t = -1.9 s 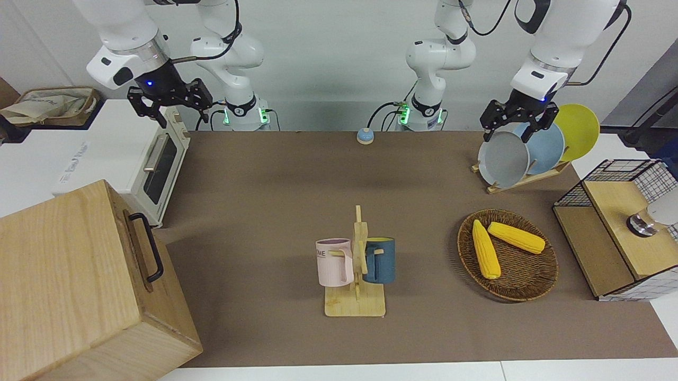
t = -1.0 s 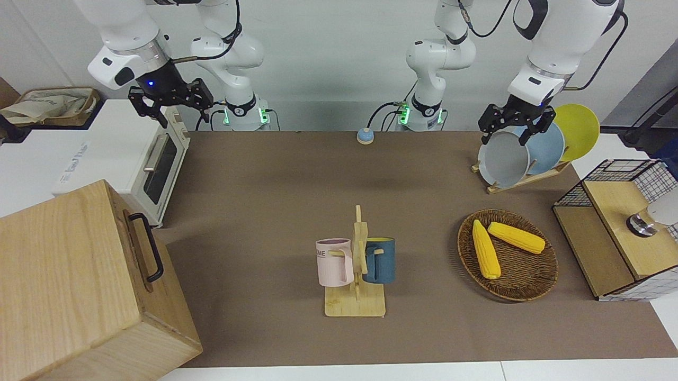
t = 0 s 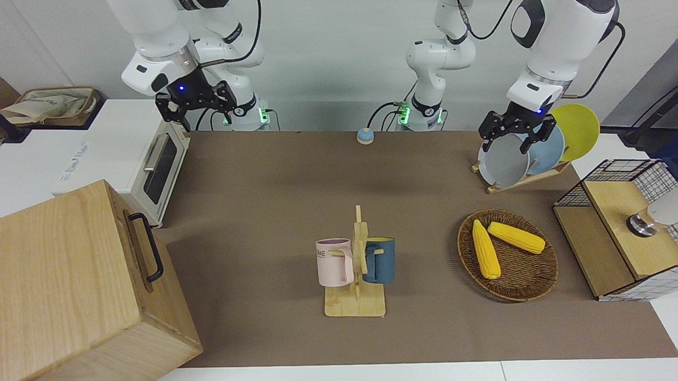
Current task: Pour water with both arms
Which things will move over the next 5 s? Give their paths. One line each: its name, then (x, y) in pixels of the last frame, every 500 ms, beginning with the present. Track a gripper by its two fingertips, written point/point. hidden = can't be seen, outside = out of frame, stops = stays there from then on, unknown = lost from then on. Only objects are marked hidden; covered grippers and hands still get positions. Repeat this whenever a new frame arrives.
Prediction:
pink mug: (335, 262) (335, 262) (335, 262) (335, 262) (335, 262) (335, 262) (335, 261) (336, 260) (328, 260) (317, 261) (302, 252)
white bottle with clear base: (661, 212) (661, 212) (661, 212) (661, 212) (661, 212) (661, 212) (661, 212) (661, 212) (666, 206) (673, 198) (658, 185)
left gripper: (189, 130)/(231, 124) (219, 145)/(261, 137) (250, 170)/(289, 162) (277, 201)/(314, 191) (292, 230)/(330, 218) (301, 244)/(332, 233) (307, 251)/(328, 241) (314, 258)/(324, 249) (308, 261)/(315, 252) (296, 261)/(303, 253) (282, 251)/(290, 243)
right gripper: (485, 151)/(523, 153) (521, 155)/(560, 157) (577, 153)/(619, 155) (623, 160)/(664, 165) (647, 182)/(677, 186) (654, 196)/(675, 201) (655, 202)/(670, 208) (656, 208)/(665, 216) (661, 202)/(668, 211) (668, 191)/(675, 200) (652, 179)/(660, 185)

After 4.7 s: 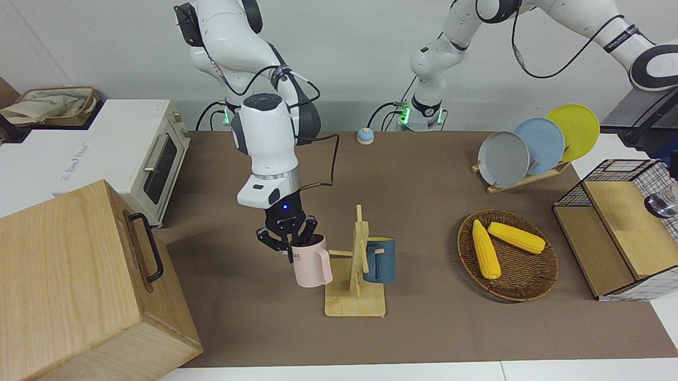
pink mug: (311, 261) (294, 243) (277, 225) (274, 207) (323, 192) (367, 180) (386, 188) (393, 194) stops
white bottle with clear base: (676, 194) (642, 177) (609, 160) (573, 145) (531, 142) (495, 140) (484, 139) (478, 139) (470, 139) (460, 138) (439, 135)
left gripper: (290, 261)/(298, 253) (276, 243)/(283, 235) (261, 224)/(269, 217) (259, 205)/(268, 199) (312, 189)/(320, 182) (359, 178)/(367, 171) (381, 186)/(387, 177) (385, 191)/(396, 182) (378, 190)/(400, 184) (356, 173)/(386, 176) (310, 149)/(344, 156)
right gripper: (672, 185)/(677, 195) (634, 174)/(645, 177) (596, 163)/(611, 159) (557, 154)/(577, 145) (515, 149)/(539, 143) (480, 146)/(506, 142) (470, 144)/(497, 142) (463, 143)/(491, 142) (455, 141)/(482, 143) (447, 138)/(473, 141) (426, 134)/(450, 139)

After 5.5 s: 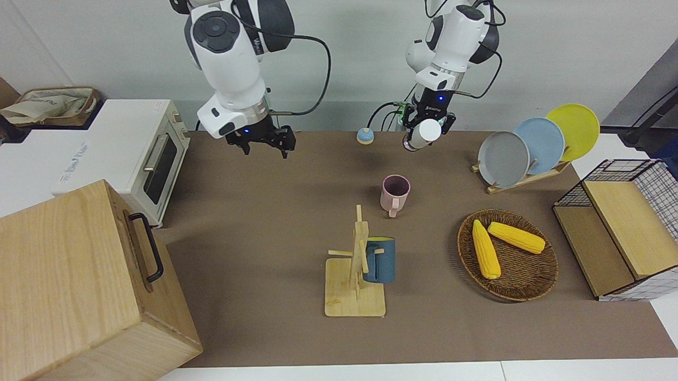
white bottle with clear base: (423, 134) (413, 138) (407, 148) stops
left gripper: (247, 155)/(285, 159) (186, 139)/(226, 141) (160, 131)/(202, 132) (160, 131)/(203, 131) (161, 130)/(203, 130) (168, 131)/(210, 130) stops
right gripper: (410, 133)/(435, 138) (400, 137)/(425, 141) (394, 146)/(420, 150) stops

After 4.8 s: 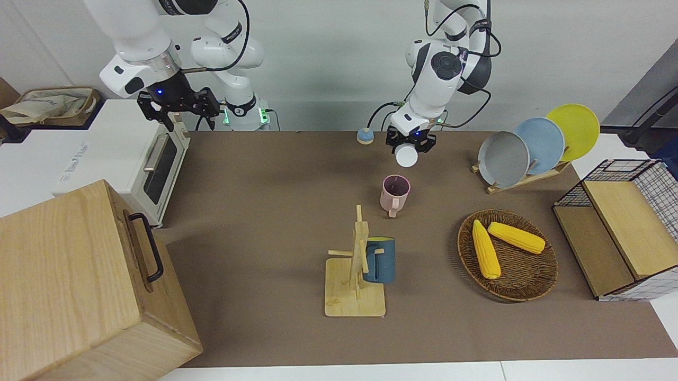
white bottle with clear base: (406, 153) (406, 153) (408, 154) (411, 154) (449, 162) (525, 158) (601, 154) (644, 161) (652, 176) (660, 192) (661, 201)
right gripper: (393, 150)/(418, 152) (393, 150)/(418, 152) (395, 153)/(420, 154) (398, 153)/(424, 155) (436, 165)/(462, 163) (511, 165)/(533, 156) (587, 166)/(603, 150) (631, 172)/(641, 156) (643, 184)/(649, 170) (655, 196)/(657, 183) (657, 206)/(659, 193)

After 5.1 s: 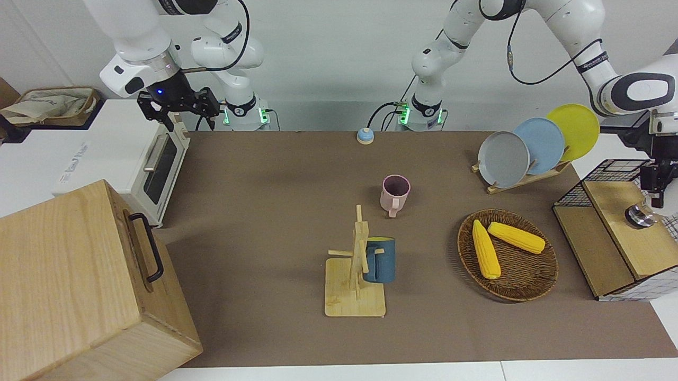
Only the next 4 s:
right gripper: (657, 207)/(659, 194) (656, 209)/(658, 197) (662, 202)/(657, 184) (668, 188)/(663, 166) (656, 181)/(672, 168) (636, 167)/(667, 164) (614, 146)/(652, 149) (577, 134)/(616, 137) (548, 131)/(586, 131)

